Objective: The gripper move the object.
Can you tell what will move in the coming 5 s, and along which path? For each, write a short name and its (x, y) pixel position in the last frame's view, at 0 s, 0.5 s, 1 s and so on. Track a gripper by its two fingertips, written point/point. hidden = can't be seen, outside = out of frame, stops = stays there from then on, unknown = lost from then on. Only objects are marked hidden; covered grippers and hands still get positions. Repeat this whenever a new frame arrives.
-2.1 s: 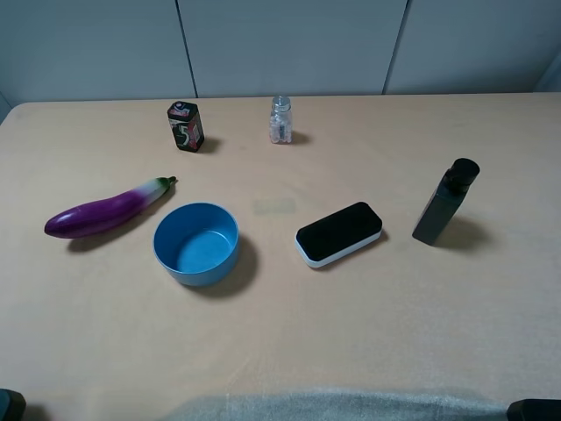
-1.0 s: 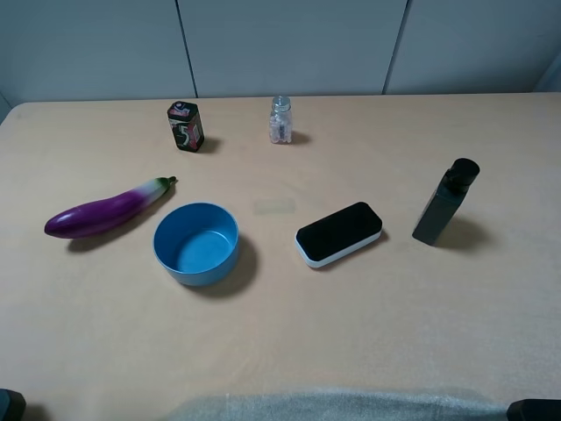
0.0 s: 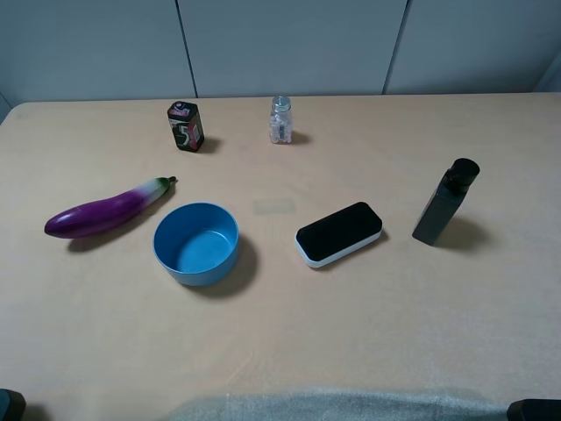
black robot gripper: outside outside outside outside (48, 200)/(28, 161) (96, 216)/(75, 178) (105, 217)/(85, 180) (111, 225)/(91, 187) (116, 230)/(95, 190) (117, 227)/(97, 189) (122, 227)/(101, 188)

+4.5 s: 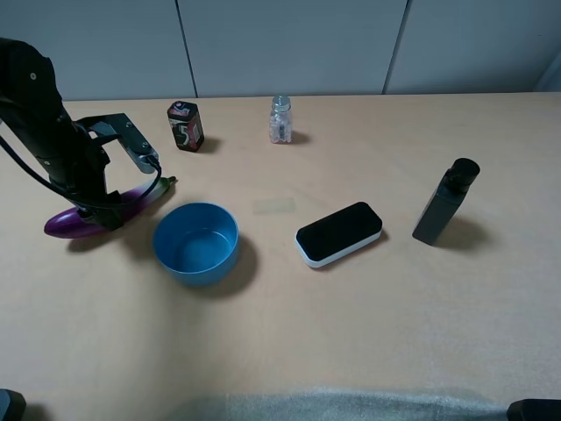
purple eggplant: (107, 210) (107, 210) (107, 210) (107, 210) (107, 210) (107, 211) (107, 211) (106, 206) (104, 185) (101, 147) (104, 103)
black robot gripper: (117, 227)/(97, 189) (122, 227)/(101, 188) (126, 227)/(105, 188) (128, 231)/(107, 191) (131, 232)/(110, 192) (128, 228)/(111, 195) (127, 225)/(112, 198) (126, 220)/(112, 193) (127, 197)/(111, 170) (128, 156)/(111, 132) (134, 113)/(115, 90)

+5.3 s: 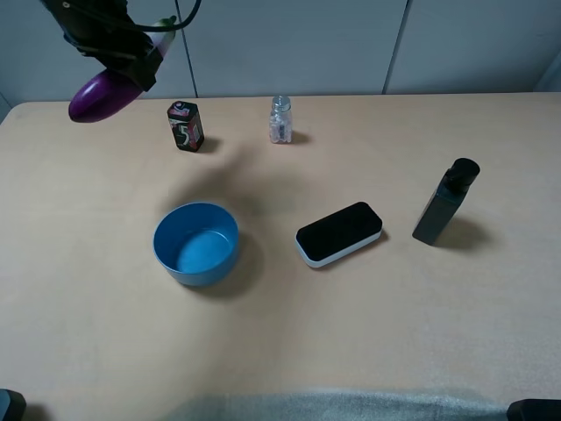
purple eggplant: (121, 76) (192, 77) (241, 96) (277, 109) (289, 125) (291, 136) (290, 145) (284, 151) (278, 153) (276, 155) (280, 163)
black robot gripper: (150, 88)/(130, 66) (217, 91)/(196, 69) (262, 111)/(241, 89) (297, 124)/(275, 102) (308, 139)/(286, 118) (308, 149)/(287, 128) (307, 158)/(285, 137) (301, 163)/(280, 142) (295, 165)/(275, 144) (293, 167)/(273, 145) (296, 170)/(266, 147)

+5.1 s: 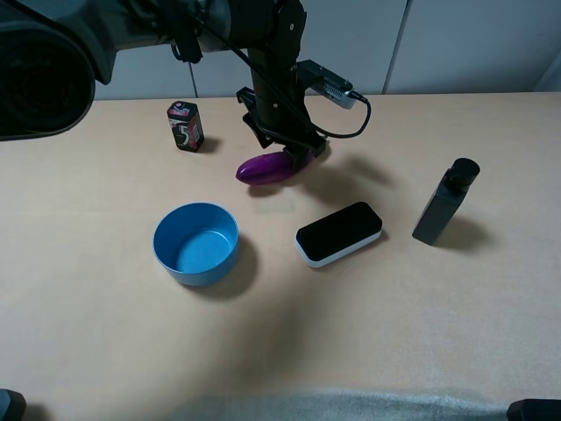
black robot gripper: (297, 170)/(265, 147) (289, 171)/(252, 145) (296, 163)/(257, 138) (298, 116)/(253, 91) (294, 49)/(239, 23) (169, 26)/(115, 1) outside outside outside outside outside

